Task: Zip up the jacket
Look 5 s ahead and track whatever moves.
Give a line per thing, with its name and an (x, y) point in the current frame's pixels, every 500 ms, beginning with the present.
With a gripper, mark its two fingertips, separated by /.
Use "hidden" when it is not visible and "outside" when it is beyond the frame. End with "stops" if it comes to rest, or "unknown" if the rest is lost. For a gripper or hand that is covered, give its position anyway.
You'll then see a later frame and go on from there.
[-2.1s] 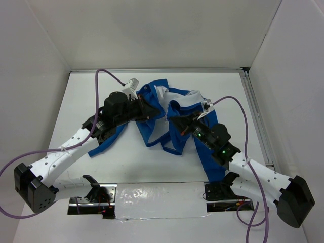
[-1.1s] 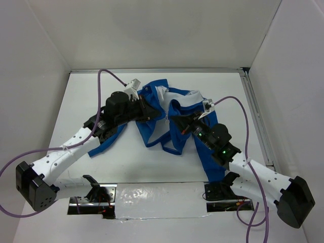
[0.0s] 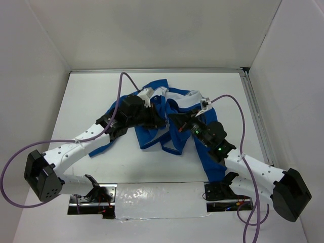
robot's left gripper: (165, 124)/(165, 124) (161, 130)/(162, 130) (157, 148)/(158, 147) (156, 151)/(156, 151) stops
robot's right gripper: (169, 113)/(169, 113) (168, 123)/(168, 123) (165, 144)/(165, 144) (161, 152)/(167, 150) (160, 159)/(169, 155) (156, 162)/(164, 159) (158, 157)/(162, 156) (160, 156)/(160, 156) (161, 153)/(161, 153) (163, 152)/(165, 152) (157, 158)/(163, 155)

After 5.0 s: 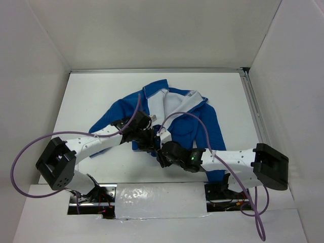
robot's left gripper: (157, 152)/(157, 152) (156, 151)/(157, 151) (157, 149)/(157, 149) (156, 150)/(156, 150) (152, 148)/(162, 150) (143, 153)/(156, 153) (152, 152)/(160, 153) (157, 144)/(159, 144) (155, 144)/(155, 144) (153, 145)/(153, 145) (151, 145)/(159, 146)
robot's right gripper: (157, 158)/(163, 155) (156, 155)/(162, 150) (157, 154)/(158, 152) (162, 152)/(164, 151) (162, 150)/(164, 148) (157, 153)/(159, 152) (158, 149)/(159, 148) (157, 148)/(159, 147) (163, 141)/(164, 141) (161, 142)/(162, 141) (159, 143)/(160, 143)

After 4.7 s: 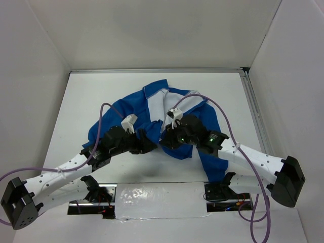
robot's left gripper: (149, 146)/(157, 146) (153, 143)/(161, 145) (156, 139)/(160, 140) (159, 139)/(159, 139) (155, 141)/(155, 141) (148, 146)/(148, 146) (139, 153)/(139, 153) (129, 163)/(142, 160) (132, 136)/(148, 134) (160, 89)/(174, 92) (139, 98)/(140, 98)
robot's right gripper: (161, 143)/(162, 142) (158, 144)/(159, 143) (158, 144)/(160, 143) (162, 143)/(164, 142) (164, 139)/(166, 138) (170, 126)/(172, 125) (194, 88)/(196, 88) (228, 66)/(232, 70) (214, 68)/(228, 76) (202, 106)/(215, 111) (203, 110)/(203, 110)

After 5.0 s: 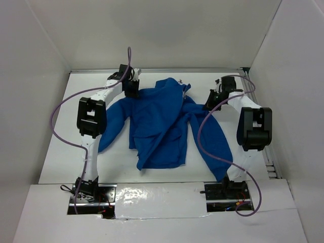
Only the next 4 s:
blue zip jacket: (168, 127) (174, 118) (178, 111) (177, 110) (177, 110) (177, 110) (175, 111) stops
robot's left gripper: (139, 98)/(139, 98) (127, 96)/(127, 96) (108, 75)/(122, 75) (131, 88)/(144, 92) (146, 132)/(159, 133) (154, 131)/(154, 131) (137, 128)/(137, 128) (123, 112)/(137, 109) unknown
robot's right gripper: (204, 109)/(204, 109) (229, 100)/(229, 100) (233, 84)/(248, 92) (211, 96)/(226, 102) (180, 136)/(194, 140) (184, 138)/(197, 142) (193, 142)/(193, 142) (195, 111)/(212, 117) unknown

